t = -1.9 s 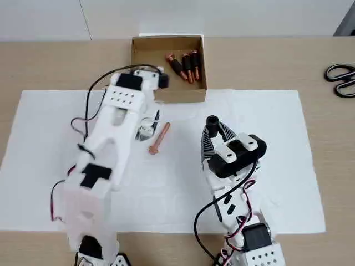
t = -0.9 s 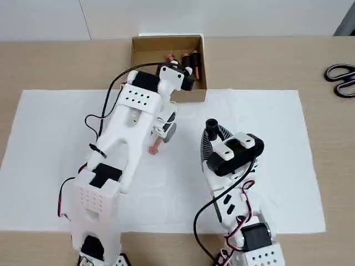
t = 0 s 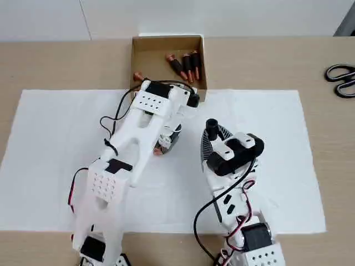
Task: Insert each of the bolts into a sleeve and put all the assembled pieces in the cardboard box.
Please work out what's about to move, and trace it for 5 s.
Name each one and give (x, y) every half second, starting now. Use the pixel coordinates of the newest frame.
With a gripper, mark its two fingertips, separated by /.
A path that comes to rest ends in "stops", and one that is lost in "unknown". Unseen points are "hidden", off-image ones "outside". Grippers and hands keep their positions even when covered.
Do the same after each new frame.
copper-coloured bolt: (163, 139) (155, 122) (144, 128) (144, 137) (145, 138) (144, 144) stops
left gripper: (157, 147)/(164, 151) (148, 130)/(154, 134) (132, 127)/(132, 133) (132, 135)/(132, 141) (132, 136)/(132, 143) (129, 121)/(135, 129) (129, 114)/(137, 123) (132, 125)/(135, 135) (135, 136)/(134, 146) (136, 137)/(135, 150) (138, 139)/(136, 151)

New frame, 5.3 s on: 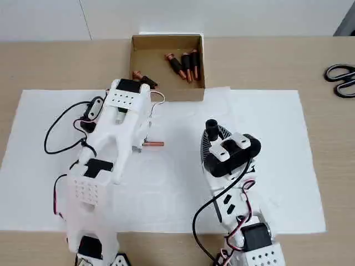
copper-coloured bolt: (144, 144) (146, 134) (145, 104) (140, 93) (130, 79) (134, 79) (173, 84) (182, 94) (182, 98) (182, 100) (185, 109)
black sleeve: (212, 129) (212, 129) (211, 130) (195, 122) (193, 127) (194, 125) (194, 124) (193, 127) stops
left gripper: (138, 141)/(137, 148) (139, 130)/(137, 137) (137, 99)/(134, 105) (134, 90)/(140, 85) (123, 72)/(131, 69) (127, 75)/(138, 75) (165, 78)/(178, 76) (174, 88)/(185, 87) (174, 92)/(184, 92) (174, 94)/(184, 95) (176, 101)/(193, 109)
right gripper: (206, 130)/(217, 125) (206, 130)/(217, 125) (204, 131)/(216, 125) (188, 124)/(201, 117) (186, 130)/(199, 123) (187, 126)/(201, 120) (187, 126)/(201, 119) (187, 129)/(199, 122) (185, 129)/(198, 122) stops

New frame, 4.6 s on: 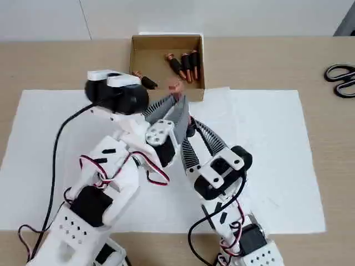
copper-coloured bolt: (182, 101) (186, 111) (189, 122) (191, 127) (191, 125) (222, 104) hidden hidden hidden hidden hidden
black sleeve: (191, 127) (191, 127) (191, 128) (191, 128) (191, 127) (222, 108) hidden hidden hidden hidden hidden
left gripper: (174, 95)/(184, 95) (177, 103)/(195, 112) (180, 111)/(207, 129) (159, 83)/(196, 102) (120, 94)/(125, 94) (123, 120)/(126, 121) stops
right gripper: (184, 128)/(196, 121) (184, 128)/(197, 121) (184, 128)/(197, 121) (184, 128)/(198, 121) (185, 127)/(198, 120) (214, 106)/(230, 100) (203, 77)/(216, 71) (182, 71)/(194, 65) (161, 64)/(171, 59) (161, 65)/(171, 59) (159, 66)/(175, 57)

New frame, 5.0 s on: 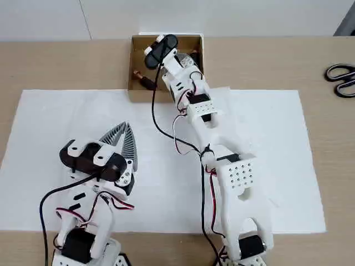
left gripper: (124, 122)/(128, 122) (124, 122)/(128, 122) (124, 122)/(128, 122) (124, 122)/(128, 122) (124, 122)/(128, 122) (124, 122)/(128, 122) (126, 124)/(130, 125) (131, 131)/(134, 132) (133, 135)/(135, 136) stops
right gripper: (159, 66)/(175, 57) (153, 63)/(175, 50) (147, 33)/(169, 18) (158, 29)/(183, 15) (176, 59)/(201, 49) (183, 86)/(207, 80) (180, 110)/(200, 103) (182, 124)/(199, 116) (203, 128)/(219, 121) (222, 125)/(241, 120) (242, 121)/(262, 119)

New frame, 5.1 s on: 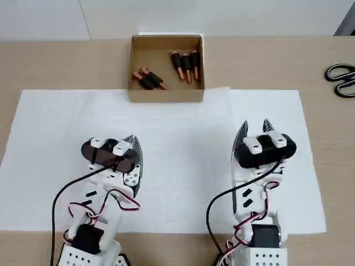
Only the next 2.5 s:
left gripper: (133, 135)/(135, 136) (132, 152)/(136, 153) stops
right gripper: (246, 121)/(266, 119) (224, 153)/(243, 147) (222, 157)/(242, 152) stops

